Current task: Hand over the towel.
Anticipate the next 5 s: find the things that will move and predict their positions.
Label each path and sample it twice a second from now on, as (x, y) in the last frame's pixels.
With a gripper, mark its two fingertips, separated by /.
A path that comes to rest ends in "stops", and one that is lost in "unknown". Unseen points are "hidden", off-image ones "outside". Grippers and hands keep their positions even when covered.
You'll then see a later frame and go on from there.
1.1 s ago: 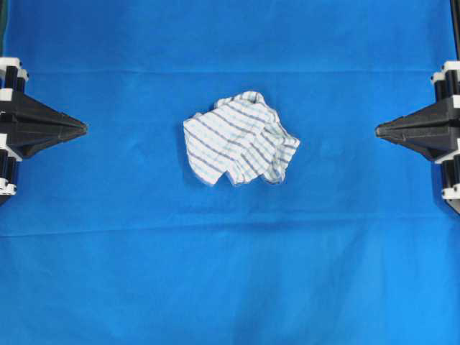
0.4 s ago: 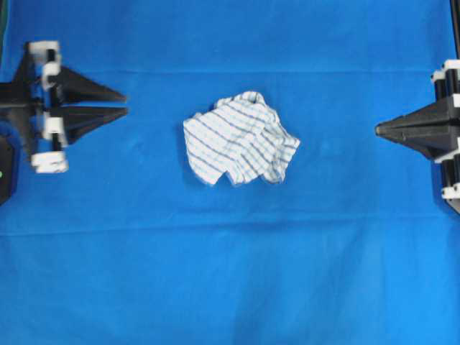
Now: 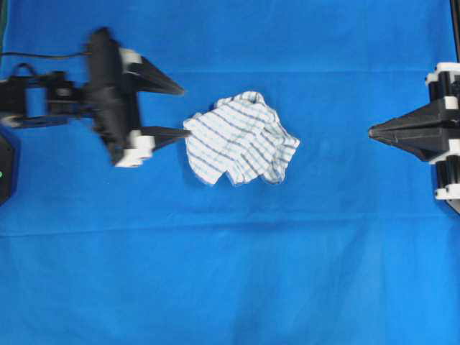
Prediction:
white towel with blue stripes: (239, 139) (240, 139) (242, 139) (234, 141) (216, 143) (213, 143) (205, 144) (194, 146) (194, 143) (199, 141) (248, 129)
robot's left gripper: (187, 82)/(195, 135) (222, 113)/(231, 157) (222, 129)/(225, 148) (227, 114)/(228, 119) (200, 111)/(199, 119) (198, 113)/(198, 120) (198, 113)/(198, 120) (198, 113)/(198, 120) (198, 113)/(198, 120) (200, 110)/(200, 122) (153, 75)/(151, 144)
robot's right gripper: (366, 152)/(365, 134) (358, 154)/(356, 137) (357, 152)/(355, 136) (357, 152)/(355, 136) (357, 152)/(356, 135) (351, 152)/(349, 135) (280, 176)/(278, 112) (198, 182)/(199, 120) (193, 161)/(195, 132) (202, 155)/(203, 135) (271, 147)/(271, 127)

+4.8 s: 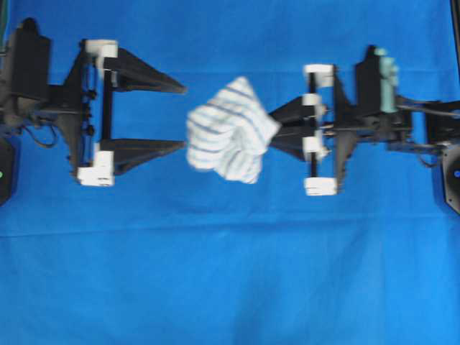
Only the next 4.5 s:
white towel with blue stripes: (231, 132) (275, 124) (239, 136) (237, 149) (235, 149) (236, 154) stops
robot's left gripper: (180, 78)/(179, 146) (138, 73)/(136, 143) (139, 74)/(137, 144) (143, 77)/(140, 146) (143, 78)/(141, 146) (143, 78)/(141, 146) (143, 79)/(141, 146) (138, 80)/(137, 147) (53, 87)/(48, 153) (41, 111)/(36, 169)
robot's right gripper: (241, 151)/(241, 131) (279, 145)/(279, 124) (248, 151)/(250, 135) (246, 168)/(247, 153) (242, 176)/(246, 144) (244, 163)/(249, 110) (304, 141)/(307, 77) (310, 144)/(312, 80) (391, 152)/(391, 89) (394, 160)/(396, 106)

